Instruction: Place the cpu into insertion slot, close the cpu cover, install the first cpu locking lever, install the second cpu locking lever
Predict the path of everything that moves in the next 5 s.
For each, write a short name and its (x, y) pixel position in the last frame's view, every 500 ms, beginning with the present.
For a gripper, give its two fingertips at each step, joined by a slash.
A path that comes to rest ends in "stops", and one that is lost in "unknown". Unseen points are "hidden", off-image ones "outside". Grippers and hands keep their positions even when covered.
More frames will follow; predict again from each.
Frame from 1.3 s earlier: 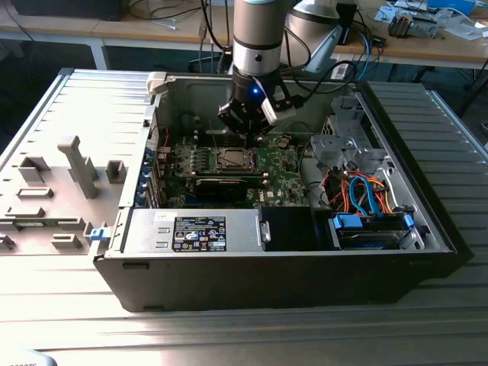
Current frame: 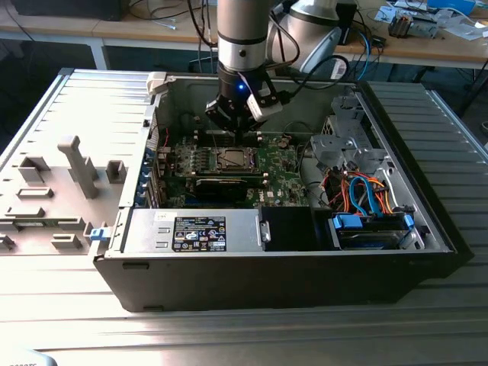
gripper: (238, 144)/(238, 144) (235, 144)/(234, 144) (233, 143)/(232, 143) (224, 141)/(224, 141) (215, 140)/(215, 140) (208, 138)/(207, 138) (204, 135)/(204, 135) (203, 131)/(203, 131) (205, 129)/(205, 129) (210, 129)/(210, 129) (215, 129)/(214, 129)

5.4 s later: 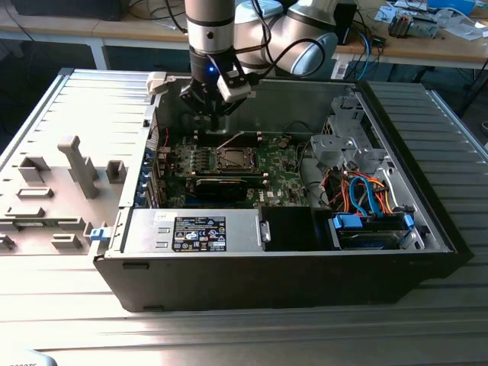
gripper: (215, 129)/(215, 129) (215, 129)/(215, 129) (216, 131)/(216, 131) (220, 138)/(220, 138) (222, 140)/(222, 140) (223, 141)/(223, 141) (225, 142)/(225, 142) (231, 142)/(231, 142) (236, 143)/(235, 143) (239, 144)/(238, 144) (240, 145)/(240, 145)

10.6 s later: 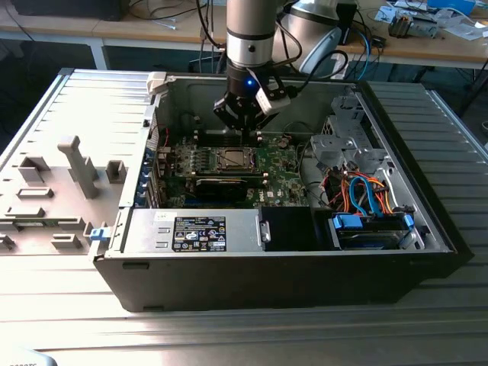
gripper: (245, 143)/(244, 143) (245, 143)/(244, 143) (245, 144)/(245, 144) (245, 149)/(245, 149) (246, 154)/(245, 154) (246, 154)/(245, 154) (243, 161)/(243, 161) (236, 163)/(236, 163) (227, 165)/(226, 165) (222, 168)/(222, 168) (219, 170)/(218, 170)

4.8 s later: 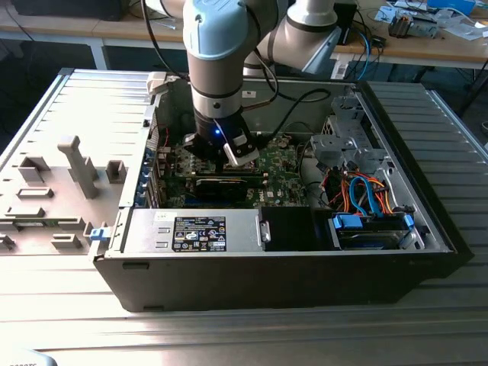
gripper: (220, 169)/(220, 169) (218, 170)/(217, 170) (216, 170)/(216, 170) (215, 170)/(214, 170) (214, 169)/(214, 169) (214, 169)/(214, 169) (214, 168)/(214, 168) (214, 168)/(214, 169) (214, 168)/(214, 168) (220, 164)/(220, 164) (226, 160)/(226, 160)

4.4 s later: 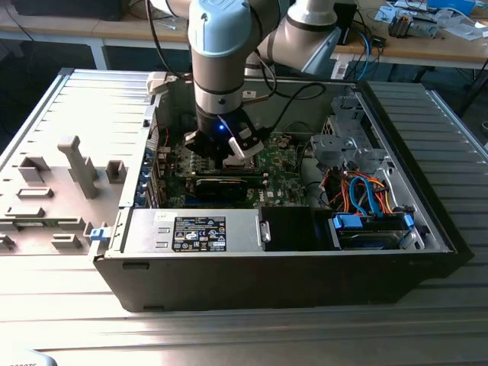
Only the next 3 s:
gripper: (218, 165)/(218, 165) (225, 161)/(225, 161) (230, 156)/(230, 156) (233, 154)/(232, 154) (236, 156)/(235, 156) (237, 153)/(236, 153) (237, 147)/(237, 147)

